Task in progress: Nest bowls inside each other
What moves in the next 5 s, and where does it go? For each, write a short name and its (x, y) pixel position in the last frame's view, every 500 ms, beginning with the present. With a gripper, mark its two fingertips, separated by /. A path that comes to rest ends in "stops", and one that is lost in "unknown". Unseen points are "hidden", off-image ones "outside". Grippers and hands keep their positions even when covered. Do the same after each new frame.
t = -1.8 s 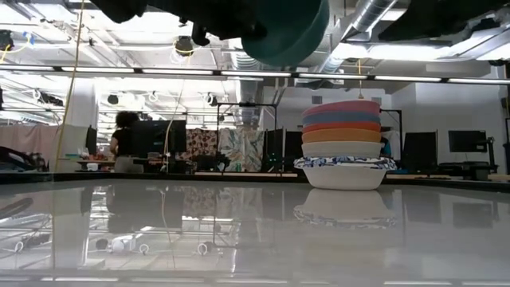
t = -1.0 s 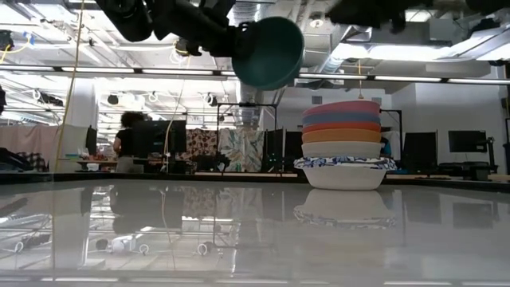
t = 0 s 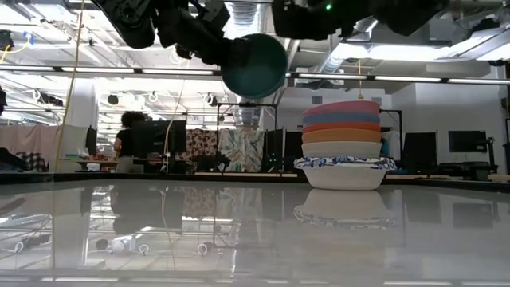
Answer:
teal bowl: (254, 66) (258, 63) (262, 61) (266, 61) (271, 65) (280, 67) (296, 69) (311, 67) (340, 60) (357, 56) (348, 66)
robot's left gripper: (230, 59)/(230, 59) (232, 58)/(232, 58) (238, 50)/(238, 50) (243, 52)/(244, 52) (248, 63)/(259, 66) (242, 63)/(254, 69) (245, 64)/(257, 71) (254, 72)/(263, 78) (264, 37)/(263, 27) (199, 5)/outside (178, 27)/(167, 8)
robot's right gripper: (280, 32)/(290, 32) (275, 51)/(291, 49) (282, 66)/(295, 65) (294, 67)/(295, 67) (291, 71)/(292, 71) (305, 65)/(306, 65) (315, 69)/(315, 69) (324, 77)/(324, 77) (344, 79)/(345, 80) (360, 77)/(360, 77) (354, 91)/(354, 91)

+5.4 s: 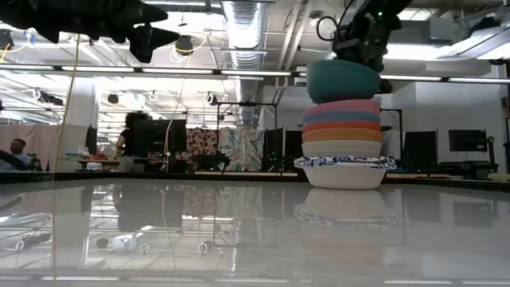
teal bowl: (343, 82) (344, 91) (341, 102) (342, 106) (343, 108) (337, 109) (341, 109) stops
robot's left gripper: (176, 35)/(166, 17) (174, 39)/(162, 19) (174, 39)/(161, 19) (173, 43)/(160, 23) (172, 45)/(159, 25) (171, 44)/(158, 24) (170, 46)/(157, 25) (170, 45)/(157, 25) (176, 18)/outside outside outside
robot's right gripper: (355, 101)/(355, 102) (357, 108)/(358, 108) (354, 119)/(355, 119) (354, 117)/(357, 120) (357, 109)/(360, 113) (343, 106)/(348, 111) (347, 108)/(351, 112) (338, 80)/(340, 84) (348, 27)/(348, 36) (374, 1)/(366, 16) outside

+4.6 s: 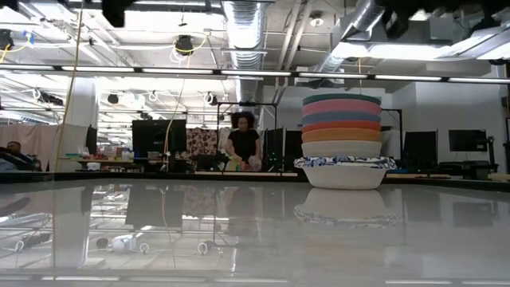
robot's left gripper: outside outside (130, 42)/(120, 21) (134, 68)/(119, 47) (132, 72)/(116, 54) (127, 78)/(108, 61) (124, 78)/(101, 60) stops
robot's right gripper: outside/(370, 0) outside (426, 3)/(414, 16) (415, 45)/(404, 56) (416, 66)/(405, 76) stops

